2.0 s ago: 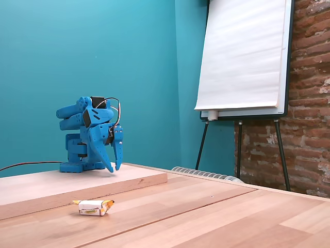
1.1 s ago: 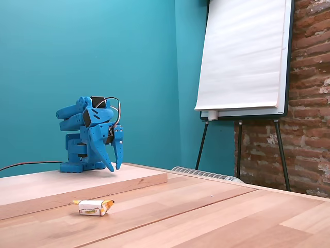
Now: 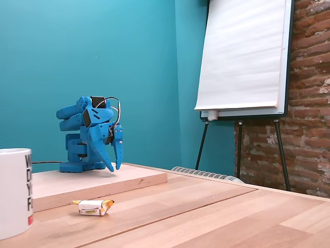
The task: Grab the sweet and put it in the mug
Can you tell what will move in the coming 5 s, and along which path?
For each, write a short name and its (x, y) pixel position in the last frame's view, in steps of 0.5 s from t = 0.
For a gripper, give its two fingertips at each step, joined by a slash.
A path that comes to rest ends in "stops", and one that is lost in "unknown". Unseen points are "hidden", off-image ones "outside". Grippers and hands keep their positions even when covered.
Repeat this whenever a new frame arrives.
blue robot gripper: (112, 171)/(118, 169) (112, 171)/(118, 169) (112, 171)/(118, 169) (113, 171)/(118, 169) (114, 164)/(119, 162) (116, 152)/(121, 151) (117, 151)/(123, 150) (96, 168)/(103, 167) (94, 185)/(101, 183) (96, 181)/(102, 180) (96, 190)/(108, 188)

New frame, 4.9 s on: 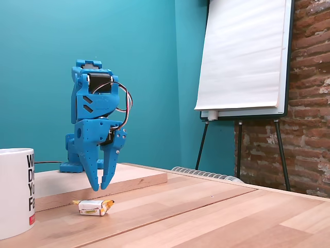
blue robot gripper: (96, 190)/(103, 189) (96, 191)/(128, 187) (87, 200)/(116, 195) (81, 212)/(110, 207) (82, 216)/(110, 213) (91, 220)/(98, 218) (104, 214)/(119, 212) (111, 209)/(135, 206) (101, 208)/(140, 198) (91, 206)/(144, 190) (90, 209)/(135, 197)

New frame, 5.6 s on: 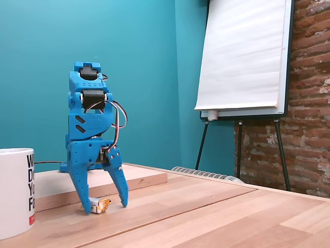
white and yellow wrapped sweet: (96, 205) (94, 205) (92, 96) hidden (5, 127) (8, 133) hidden hidden hidden hidden hidden
blue robot gripper: (88, 213)/(125, 206) (88, 213)/(101, 211) (86, 100)/(100, 99) outside (0, 121)/(0, 121) (0, 129)/(6, 129) (10, 131)/(28, 130) (60, 125)/(68, 123) (111, 150)/(117, 148) (121, 169)/(125, 165) (124, 164)/(128, 161)

